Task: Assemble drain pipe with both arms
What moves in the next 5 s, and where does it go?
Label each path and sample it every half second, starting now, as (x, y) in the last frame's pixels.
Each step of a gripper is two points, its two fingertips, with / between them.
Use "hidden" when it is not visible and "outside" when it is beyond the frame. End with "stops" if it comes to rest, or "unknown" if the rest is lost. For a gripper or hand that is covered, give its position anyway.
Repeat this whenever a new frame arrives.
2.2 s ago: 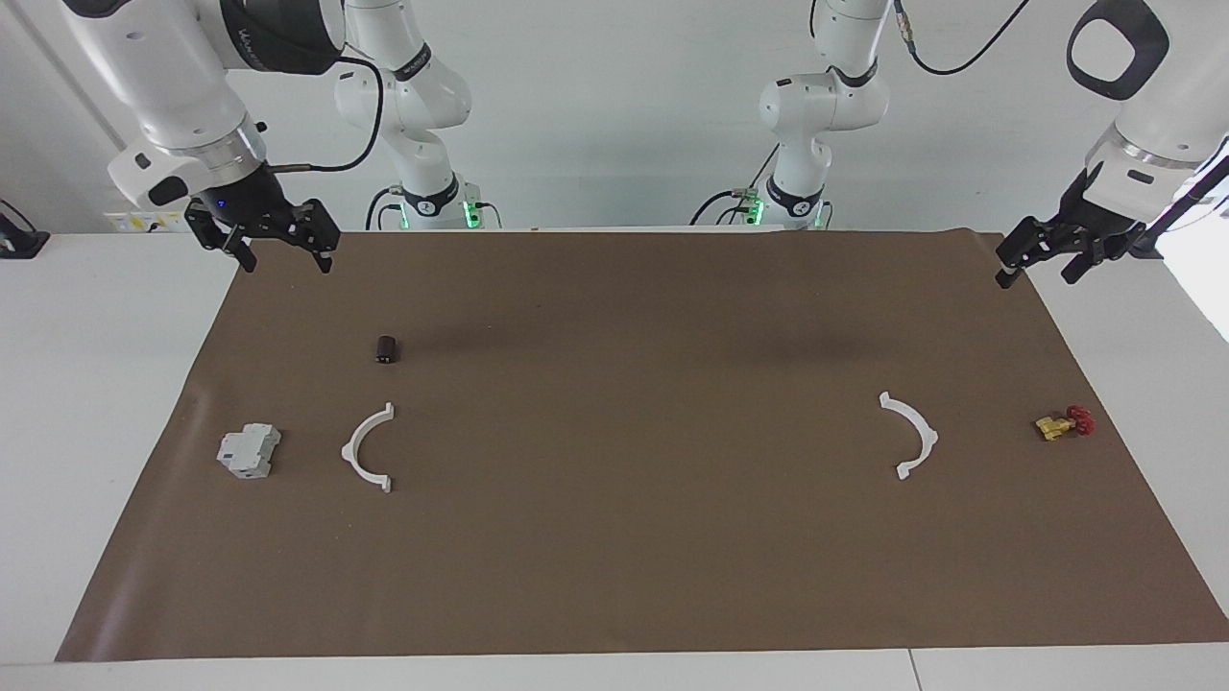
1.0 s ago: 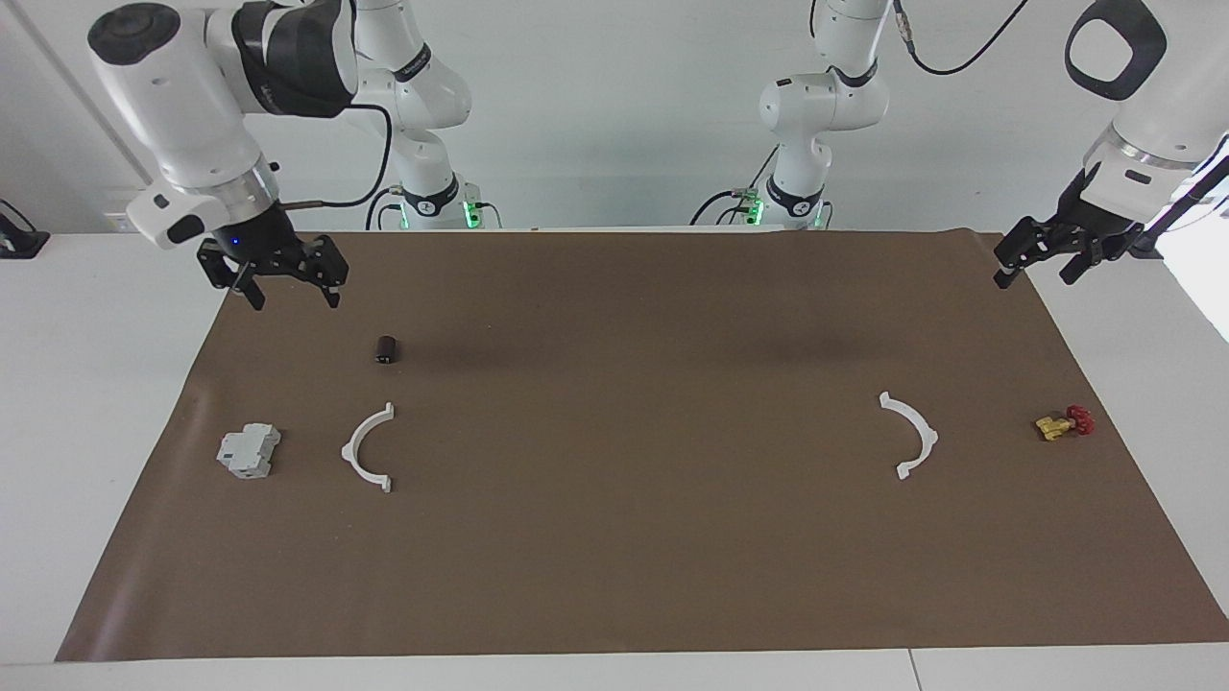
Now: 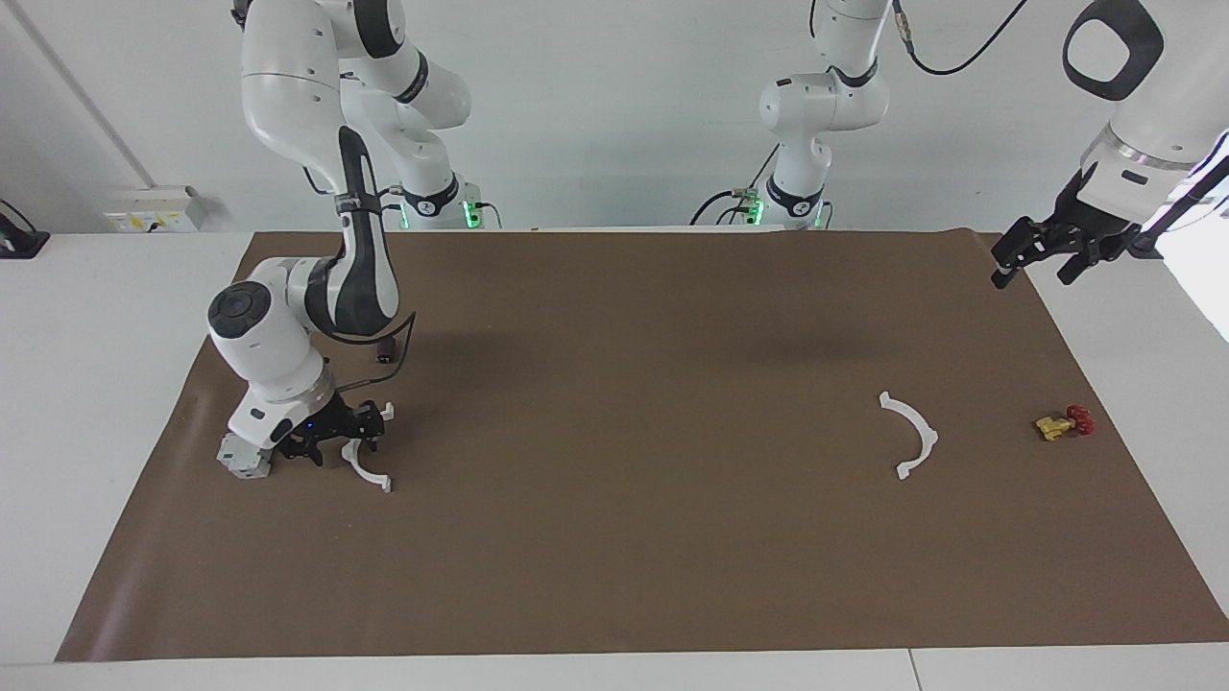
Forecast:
white half-ring pipe clamp: (367, 447) (367, 447) (396, 440) (543, 420) (608, 422) stops
white half-ring pipe clamp: (912, 434) (912, 434) (912, 434) (912, 434) (912, 434) (912, 434) (912, 437) (910, 439) (881, 434) (782, 437) (711, 442)
robot's left gripper: (1004, 282)/(1066, 278) (1006, 291)/(1067, 286) (985, 355)/(1043, 349) (948, 421)/(1003, 416) (913, 439)/(965, 436) (904, 433)/(953, 431) (928, 443)/(940, 442) (933, 444)/(945, 443) (907, 436)/(920, 435) (790, 436)/(802, 434) (726, 441)/(738, 439)
robot's right gripper: (321, 460)/(371, 447) (335, 458)/(363, 450) (371, 455)/(383, 451) (569, 410)/(581, 409) (586, 424)/(597, 424) (586, 425)/(597, 425) (576, 427)/(609, 424) (498, 375)/(560, 377) (334, 261)/(402, 265) (301, 267)/(368, 269) (280, 273)/(348, 273)

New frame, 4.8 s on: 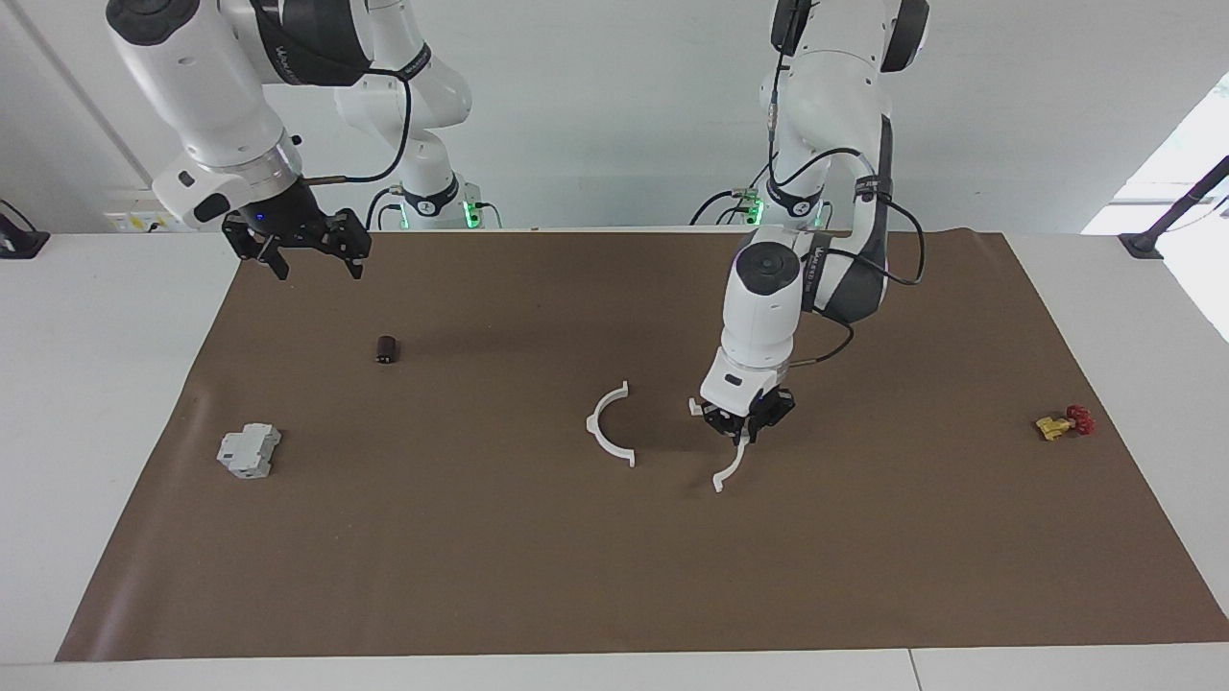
white half-ring pipe clamp: (722, 443) (687, 438) (669, 430) (660, 426) stops
robot's left gripper: (739, 442)/(752, 440) (701, 438)/(713, 437) (681, 430)/(693, 429) (672, 429)/(684, 429) (666, 427)/(678, 427) (658, 426)/(685, 426) (652, 425)/(704, 422) (760, 423)/(816, 411) (867, 383)/(926, 374) (969, 340)/(1030, 333) (1001, 303)/(1063, 298)

